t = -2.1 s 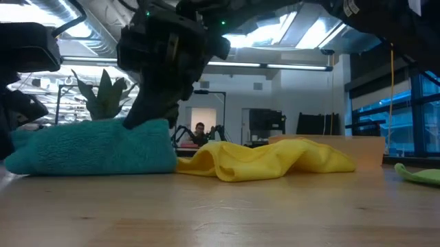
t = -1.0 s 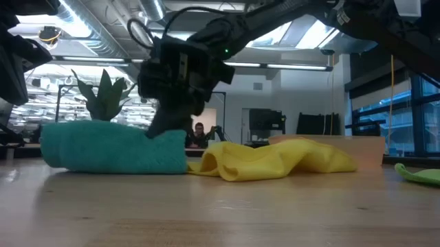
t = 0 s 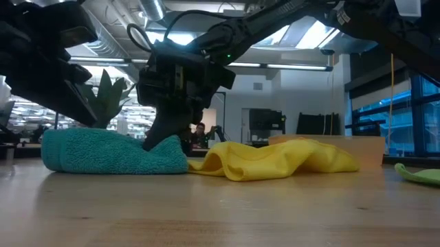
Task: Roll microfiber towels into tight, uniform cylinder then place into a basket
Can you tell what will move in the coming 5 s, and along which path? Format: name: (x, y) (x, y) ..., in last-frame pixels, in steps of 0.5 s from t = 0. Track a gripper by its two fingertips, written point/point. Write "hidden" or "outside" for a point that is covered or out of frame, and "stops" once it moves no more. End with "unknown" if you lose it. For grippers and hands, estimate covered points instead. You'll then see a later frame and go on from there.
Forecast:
teal towel: (112, 152) (107, 152) (103, 152) (99, 152) (98, 153) (98, 153) (101, 153) (105, 154) (105, 155) (101, 155) (95, 155)
robot's left gripper: (92, 123)/(92, 123) (82, 139)/(82, 139) (83, 138)/(83, 138) (82, 141)/(82, 142) (83, 147)/(83, 147) (83, 147)/(82, 147) (78, 150)/(77, 150) (77, 150)/(77, 150) (75, 152)/(75, 152) (74, 153)/(74, 153) (71, 154)/(71, 154)
robot's right gripper: (146, 148)/(146, 148) (144, 147)/(144, 148) (136, 141)/(136, 146) (122, 116)/(124, 130) (105, 76)/(100, 92) (117, 129)/(115, 132) (113, 142)/(113, 140) (122, 159)/(123, 155) (118, 148)/(118, 144) (131, 166)/(126, 158) (126, 167)/(122, 156)

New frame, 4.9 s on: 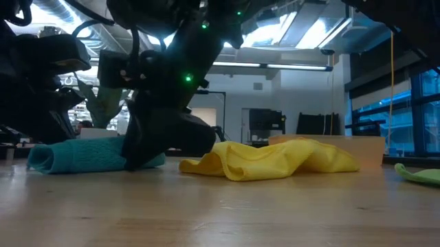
teal towel: (97, 154) (88, 155) (85, 156) (95, 156) (106, 155) (116, 152) (124, 144) (139, 144) (148, 145) (169, 152) (169, 151)
yellow towel: (271, 160) (271, 160) (271, 160) (271, 160) (271, 160) (271, 160) (272, 160) (273, 161) (275, 160) (284, 160) (284, 160)
robot's left gripper: (74, 153)/(74, 153) (70, 155)/(70, 155) (70, 155)/(70, 155) (70, 155)/(70, 155) (69, 135)/(68, 135) (55, 139)/(55, 139) (35, 109)/(34, 109) (16, 94)/(15, 93) (17, 94)/(16, 94) (21, 93)/(20, 93) (94, 84)/(94, 84)
robot's right gripper: (129, 169)/(125, 158) (106, 159)/(104, 148) (102, 173)/(98, 160) (98, 170)/(98, 167) (106, 173)/(106, 172) (129, 154)/(129, 154) (128, 119)/(128, 119) (142, 136)/(142, 136) (162, 129)/(162, 129) (184, 147)/(185, 147) (174, 147)/(174, 149)

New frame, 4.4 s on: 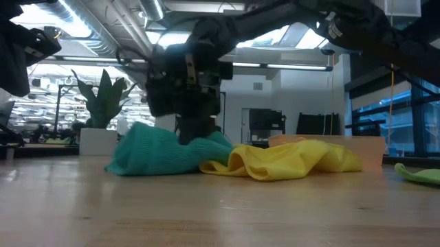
teal towel: (169, 152) (169, 151) (169, 151) (168, 151) (167, 152) (166, 153) (165, 154) (163, 154) stops
robot's left gripper: (20, 93)/(20, 93) (82, 81)/(82, 81) (125, 105)/(125, 105) (145, 139)/(144, 139) (138, 153)/(138, 153) (135, 155)/(135, 155) (133, 156)/(132, 156) (131, 155)/(131, 155) (121, 156)/(120, 156) (96, 154)/(95, 154) (49, 108)/(49, 108)
robot's right gripper: (183, 144)/(183, 144) (174, 147)/(174, 149) (174, 147)/(174, 149) (174, 148)/(174, 150) (167, 147)/(167, 149) (161, 136)/(165, 150) (163, 103)/(165, 115) (186, 107)/(187, 113) (201, 114)/(199, 118) (196, 109)/(192, 113) (175, 110)/(173, 110)

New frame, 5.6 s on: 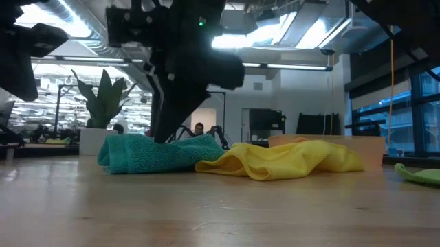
teal towel: (160, 154) (160, 154) (157, 154) (153, 155) (146, 154) (133, 153) (125, 149) (126, 145) (134, 146) (142, 148) (148, 152)
yellow towel: (283, 160) (283, 160) (282, 160) (281, 160) (278, 161) (275, 163) (277, 166) stops
robot's left gripper: (30, 99)/(30, 99) (30, 101)/(30, 101) (32, 102)/(31, 102) (33, 102)/(32, 102) (33, 102)/(32, 102) (31, 103)/(30, 103) (28, 103)/(27, 103) (28, 103)/(27, 103) (62, 90)/(61, 90) (98, 106)/(97, 106) (105, 148)/(105, 149)
robot's right gripper: (159, 142)/(154, 137) (171, 148)/(168, 142) (173, 175)/(170, 167) (161, 170)/(162, 169) (153, 164)/(153, 164) (146, 162)/(146, 162) (145, 149)/(145, 150) (141, 113)/(141, 113) (147, 119)/(147, 119) (151, 132)/(151, 132) (151, 132)/(151, 133)

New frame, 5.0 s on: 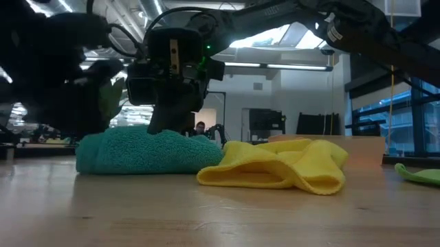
teal towel: (148, 152) (149, 152) (148, 151) (146, 150) (142, 149) (139, 152) (137, 154) (133, 154) (128, 152) (125, 151) (122, 151)
robot's left gripper: (105, 148)/(105, 149) (102, 166)/(102, 166) (94, 171)/(93, 171) (88, 174)/(87, 174) (87, 174)/(87, 175) (88, 175)/(87, 175) (85, 176)/(84, 176) (80, 171)/(80, 171) (58, 154)/(57, 154) (45, 133)/(45, 134) (30, 117)/(29, 117)
robot's right gripper: (151, 132)/(151, 133) (147, 130)/(148, 134) (142, 106)/(146, 125) (182, 109)/(181, 121) (160, 114)/(156, 122) (149, 124)/(144, 134) (149, 138)/(148, 142) (148, 152)/(147, 154) (150, 163)/(150, 165) (146, 163)/(146, 164) (143, 162)/(142, 163)

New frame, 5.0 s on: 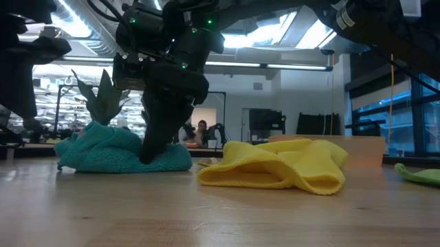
teal towel: (122, 151) (121, 151) (111, 150) (115, 150) (131, 150) (163, 142) (195, 124) (226, 105) (256, 106) (286, 120) (315, 134)
robot's left gripper: (30, 117)/(29, 117) (29, 117)/(29, 117) (29, 116)/(29, 116) (29, 116)/(29, 116) (29, 116)/(29, 116) (29, 116)/(28, 116) (29, 116)/(28, 116) (43, 112)/(42, 112) (94, 100)/(93, 100) (136, 85)/(135, 85) (139, 84)/(139, 84)
robot's right gripper: (143, 162)/(142, 163) (142, 163)/(141, 164) (134, 181)/(136, 176) (138, 184)/(140, 179) (146, 177)/(147, 177) (176, 158)/(176, 158) (199, 118)/(200, 117) (236, 98)/(237, 97) (279, 93)/(279, 93) (332, 105)/(332, 104) (322, 136)/(323, 136)

